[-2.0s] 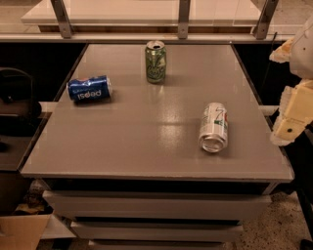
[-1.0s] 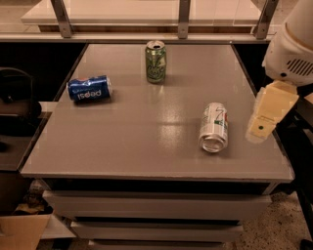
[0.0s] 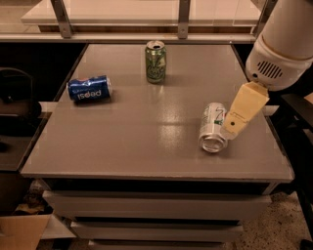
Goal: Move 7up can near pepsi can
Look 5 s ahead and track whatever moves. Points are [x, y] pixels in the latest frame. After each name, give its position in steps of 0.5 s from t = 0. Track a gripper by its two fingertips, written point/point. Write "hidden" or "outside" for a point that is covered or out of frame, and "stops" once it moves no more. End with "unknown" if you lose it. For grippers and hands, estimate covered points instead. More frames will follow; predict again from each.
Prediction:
white 7up can: [214, 127] [214, 127] [214, 127] [214, 127] [214, 127] [208, 125] [200, 116] [191, 105] [191, 105] [165, 104] [133, 103]
robot gripper: [226, 135]/[261, 81] [206, 127]/[260, 90] [191, 125]/[259, 104] [183, 125]/[254, 116] [182, 128]/[243, 127] [189, 130]/[224, 125] [183, 122]/[216, 112] [177, 114]/[207, 98] [177, 115]/[205, 98] [153, 117]/[175, 95] [125, 118]/[139, 92]

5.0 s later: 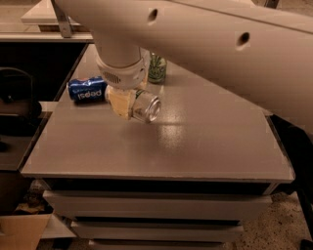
white 7up can: [133, 103] [112, 97] [109, 96] [108, 92] [107, 89] [109, 92] [110, 96] [110, 97] [109, 98] [108, 95] [109, 103]
blue pepsi can: [89, 89] [89, 89] [89, 89] [89, 89] [89, 89] [89, 89] [89, 89] [89, 89] [89, 89] [89, 86] [89, 74]
robot gripper: [125, 118]/[139, 92] [106, 113]/[117, 87] [103, 112]/[114, 85] [102, 108]/[112, 82] [101, 104]/[110, 79] [104, 107]/[111, 82] [106, 111]/[112, 85] [106, 112]/[112, 87] [105, 113]/[112, 87] [104, 111]/[111, 85] [94, 121]/[107, 69]

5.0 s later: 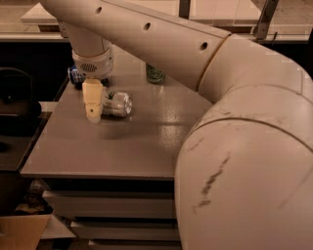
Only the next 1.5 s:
blue pepsi can: [89, 74] [90, 68] [90, 64] hidden
robot gripper: [94, 121]/[107, 69] [93, 120]/[105, 67] [92, 119]/[105, 66] [92, 116]/[104, 63]

